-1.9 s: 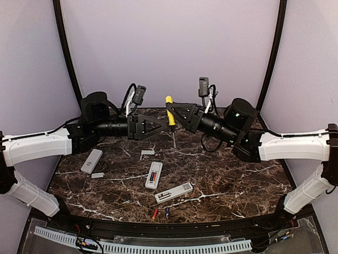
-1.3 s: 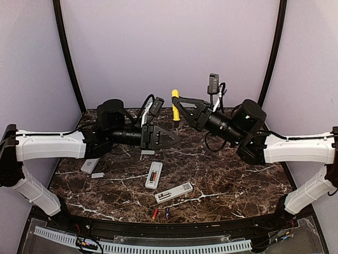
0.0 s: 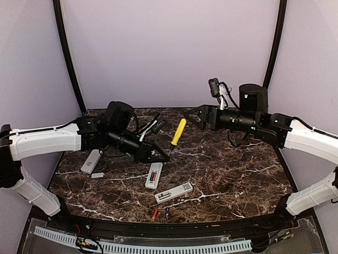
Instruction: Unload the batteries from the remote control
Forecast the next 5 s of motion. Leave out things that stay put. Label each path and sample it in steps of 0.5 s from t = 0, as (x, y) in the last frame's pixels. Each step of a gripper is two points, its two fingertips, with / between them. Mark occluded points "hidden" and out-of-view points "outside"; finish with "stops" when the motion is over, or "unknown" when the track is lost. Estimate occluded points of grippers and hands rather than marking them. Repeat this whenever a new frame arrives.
yellow-handled screwdriver: (177, 135) (177, 152) (179, 153) (181, 154) (180, 155) (175, 155) (165, 154) (166, 150) (166, 154) (166, 161) (163, 163)
robot's left gripper: (168, 159)/(168, 160) (164, 171)/(164, 171) (165, 171)/(165, 172) (148, 167)/(157, 168) (142, 178)/(153, 174) (143, 183)/(154, 179) (150, 185)/(159, 181) (145, 173)/(155, 170) (140, 161)/(150, 161) (140, 164)/(148, 165) (141, 169)/(148, 170)
robot's right gripper: (184, 115)/(197, 114) (177, 145)/(183, 142) (178, 143)/(179, 143) (187, 141)/(189, 141) (182, 149)/(184, 149) (174, 147)/(177, 147) (165, 147)/(167, 147) (165, 144)/(167, 144) (170, 150)/(173, 149) (165, 155)/(168, 154) (161, 156)/(164, 155)

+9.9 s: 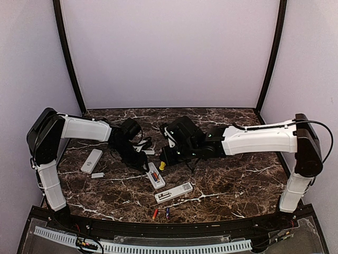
yellow-handled screwdriver: (162, 166) (164, 164) (167, 163) (172, 160) (180, 152) (185, 150) (188, 153) (189, 155) (188, 156) (186, 156) (184, 156)
robot's left gripper: (143, 170)/(148, 171) (143, 170)/(149, 171) (143, 170)/(149, 171) (143, 170)/(149, 171) (148, 146)/(159, 149) (151, 154)/(163, 159) (147, 159)/(159, 166) (136, 165)/(149, 172) (131, 173)/(144, 180) (139, 169)/(151, 175) (142, 180)/(154, 188)
robot's right gripper: (161, 158)/(164, 157) (160, 158)/(163, 157) (167, 156)/(169, 156) (166, 157)/(168, 158) (182, 139)/(185, 139) (189, 144)/(191, 145) (192, 146)/(195, 146) (191, 147)/(194, 148) (190, 148)/(193, 149) (186, 148)/(189, 148) (184, 149)/(186, 149)

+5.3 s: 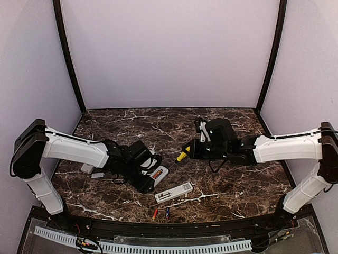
yellow-handled screwdriver: (182, 156) (182, 156) (182, 157) (180, 160) (177, 164) (175, 164) (174, 165) (176, 163) (179, 162) stops
white remote with batteries: (155, 178) (158, 180) (161, 181) stops
robot's left gripper: (143, 182)/(153, 189) (145, 182)/(153, 189) (150, 183)/(156, 191) stops
robot's right gripper: (183, 148)/(185, 149) (183, 148)/(185, 148) (183, 150)/(186, 150) (181, 156)/(183, 156) (178, 155)/(181, 155) (175, 156)/(177, 155) (173, 156)/(176, 155) (175, 155)/(178, 154) (182, 153)/(184, 154) (182, 153)/(184, 154) (179, 151)/(181, 152)

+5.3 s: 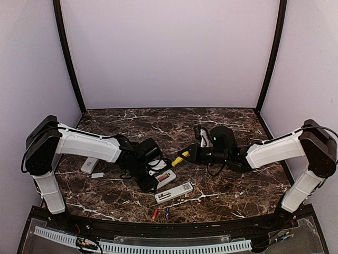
yellow-handled screwdriver: (177, 160) (177, 163) (176, 163) (174, 164) (176, 163) (179, 162) (178, 163) (185, 149) (186, 148) (186, 153) (179, 153)
white remote with batteries: (161, 181) (161, 181) (161, 181) (161, 181) (161, 181) (161, 181) (161, 181) (155, 162) (154, 159) (155, 162) (160, 178)
robot's left gripper: (149, 183)/(155, 191) (149, 183)/(155, 191) (149, 183)/(155, 191) (149, 183)/(155, 191) (149, 183)/(155, 191) (149, 183)/(155, 191) (149, 183)/(155, 191) (143, 166)/(149, 175) (135, 150)/(140, 161) (142, 160)/(146, 172) (147, 175)/(150, 187)
robot's right gripper: (179, 154)/(180, 155) (176, 156)/(179, 156) (176, 155)/(178, 154) (172, 156)/(175, 155) (175, 155)/(178, 154) (180, 155)/(182, 155) (178, 156)/(180, 156) (187, 141)/(189, 141) (191, 138)/(193, 138) (188, 145)/(190, 145) (180, 145)/(183, 144)

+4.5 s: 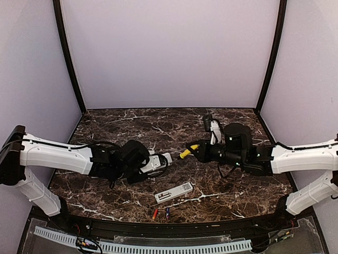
yellow-handled screwdriver: (186, 153) (179, 153) (178, 162) (177, 168) (175, 169) hidden hidden hidden (180, 151) stops
white remote with batteries: (155, 162) (160, 178) (161, 181) (161, 183) (161, 184) (161, 184) (163, 182) (167, 173) (170, 168) stops
robot's left gripper: (142, 160)/(146, 172) (147, 175)/(150, 187) (148, 179)/(150, 191) (149, 181)/(151, 192) (149, 182)/(151, 193) (149, 182)/(152, 193) (149, 182)/(152, 193) (154, 174)/(159, 185) (156, 168)/(162, 178) (157, 171)/(163, 181) (157, 171)/(163, 181)
robot's right gripper: (188, 145)/(190, 145) (180, 145)/(183, 144) (178, 154)/(181, 153) (176, 160)/(179, 159) (174, 161)/(177, 160) (172, 160)/(175, 159) (170, 160)/(173, 159) (177, 147)/(180, 147) (181, 141)/(184, 140) (180, 142)/(183, 141) (179, 143)/(182, 141)

